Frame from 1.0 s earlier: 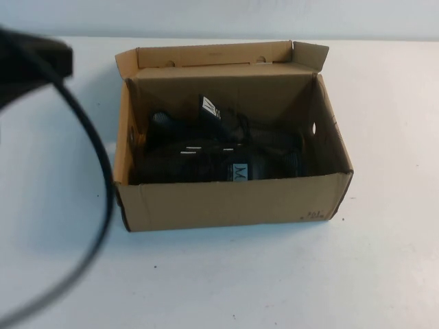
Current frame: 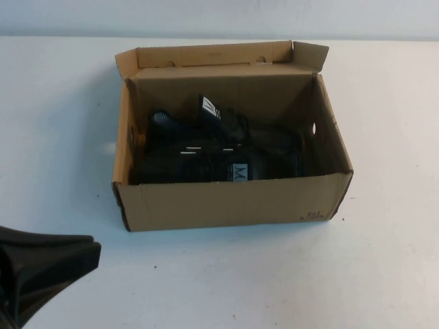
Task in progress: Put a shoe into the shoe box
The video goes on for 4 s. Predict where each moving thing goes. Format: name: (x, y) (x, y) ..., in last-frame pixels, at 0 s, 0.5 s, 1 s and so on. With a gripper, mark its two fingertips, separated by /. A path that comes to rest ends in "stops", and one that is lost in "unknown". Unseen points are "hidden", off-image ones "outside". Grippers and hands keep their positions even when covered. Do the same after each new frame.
robot's left gripper: (89, 256)/(89, 256) (89, 257)/(89, 257) outside outside outside outside stops

